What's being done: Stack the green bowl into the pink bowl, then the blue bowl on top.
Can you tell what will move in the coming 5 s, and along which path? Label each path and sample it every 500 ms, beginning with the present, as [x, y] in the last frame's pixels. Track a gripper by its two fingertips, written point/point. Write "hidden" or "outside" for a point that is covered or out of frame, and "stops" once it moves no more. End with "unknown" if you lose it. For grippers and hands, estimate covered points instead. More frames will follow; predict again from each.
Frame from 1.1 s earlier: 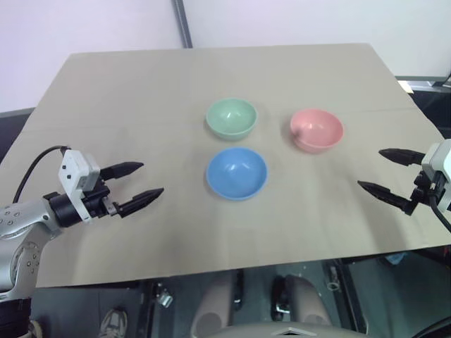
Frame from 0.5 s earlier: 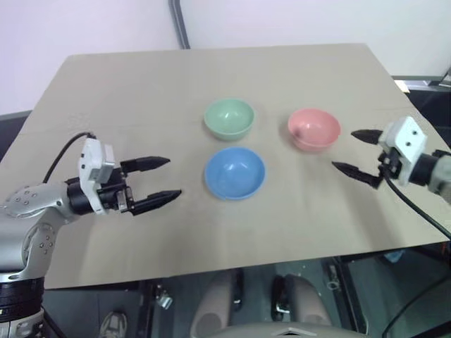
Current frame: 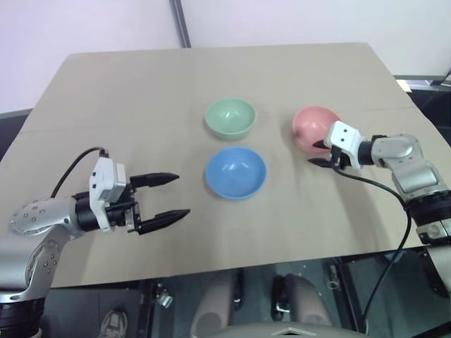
pink bowl: [318, 129] [303, 143] [289, 180] [284, 173] [288, 173] stops
green bowl: [230, 118] [230, 118] [230, 118] [230, 118] [232, 117] [242, 117] [262, 118] [282, 119] [293, 147] [291, 167] [291, 167]
blue bowl: [236, 173] [236, 173] [228, 170] [223, 166] [226, 165] stops
left gripper: [180, 176]/[190, 210] [175, 179]/[187, 213] [166, 166]/[182, 198] [169, 135]/[180, 161] [200, 114]/[195, 130] [223, 118]/[217, 130] [238, 128]/[234, 137] [253, 138]/[252, 144] [242, 152]/[234, 164] [215, 160]/[200, 180] [222, 173]/[210, 187]
right gripper: [312, 145]/[307, 161] [301, 163]/[297, 170] [285, 194]/[285, 209] [284, 156]/[279, 181] [309, 128]/[292, 154] [324, 128]/[299, 159] [338, 127]/[311, 157] [352, 126]/[323, 155] [354, 134]/[324, 163] [341, 145]/[315, 177] [324, 165]/[305, 203]

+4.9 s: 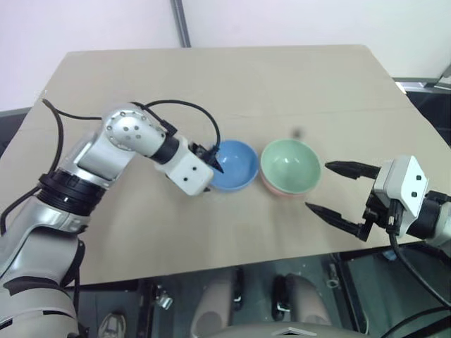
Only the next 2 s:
blue bowl: [226, 165] [228, 162] [244, 118] [290, 144] [289, 158]
left gripper: [224, 173]/[210, 189] [213, 174]/[209, 180] [228, 144]/[225, 149] [273, 149]/[262, 160] [243, 139]/[245, 158]
right gripper: [324, 165]/[304, 203] [326, 164]/[306, 204] [328, 161]/[307, 199] [335, 165]/[311, 203] [338, 165]/[314, 199]

